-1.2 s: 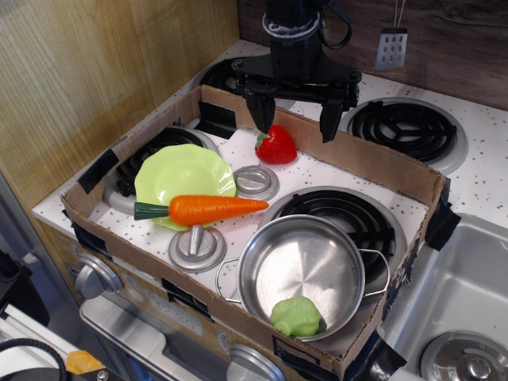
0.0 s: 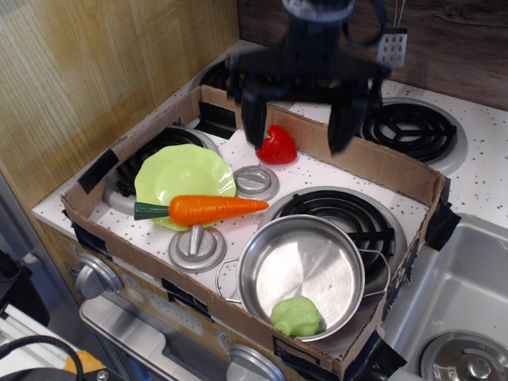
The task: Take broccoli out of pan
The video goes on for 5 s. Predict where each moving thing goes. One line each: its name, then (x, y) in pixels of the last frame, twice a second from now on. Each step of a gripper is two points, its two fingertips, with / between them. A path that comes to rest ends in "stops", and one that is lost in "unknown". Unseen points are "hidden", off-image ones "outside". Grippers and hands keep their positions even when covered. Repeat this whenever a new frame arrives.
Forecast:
green toy broccoli: (295, 317) (295, 317) (295, 317) (295, 317) (297, 317) (304, 319) (300, 317) (287, 260) (263, 173) (245, 141) (227, 110)
black robot gripper: (256, 148)/(336, 154) (258, 220)/(339, 221) (263, 273)/(343, 271) (265, 307)/(344, 306) (264, 318)/(343, 316) (274, 325)/(338, 321) (270, 324)/(333, 320) (255, 267)/(320, 264) (233, 176)/(294, 181) (221, 143)/(273, 151) (210, 110)/(252, 121)

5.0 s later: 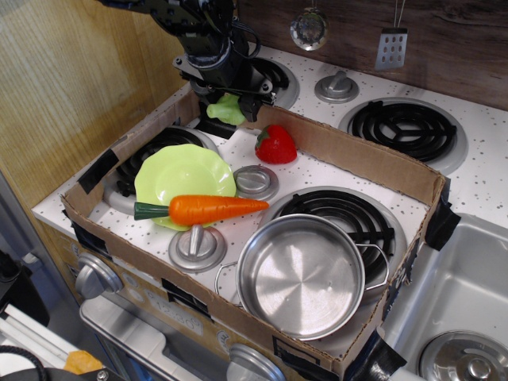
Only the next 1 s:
green toy broccoli: (227, 110) (238, 125) (245, 134)
black robot gripper: (210, 110)/(252, 121) (201, 104)/(244, 119) (196, 100)/(239, 118)

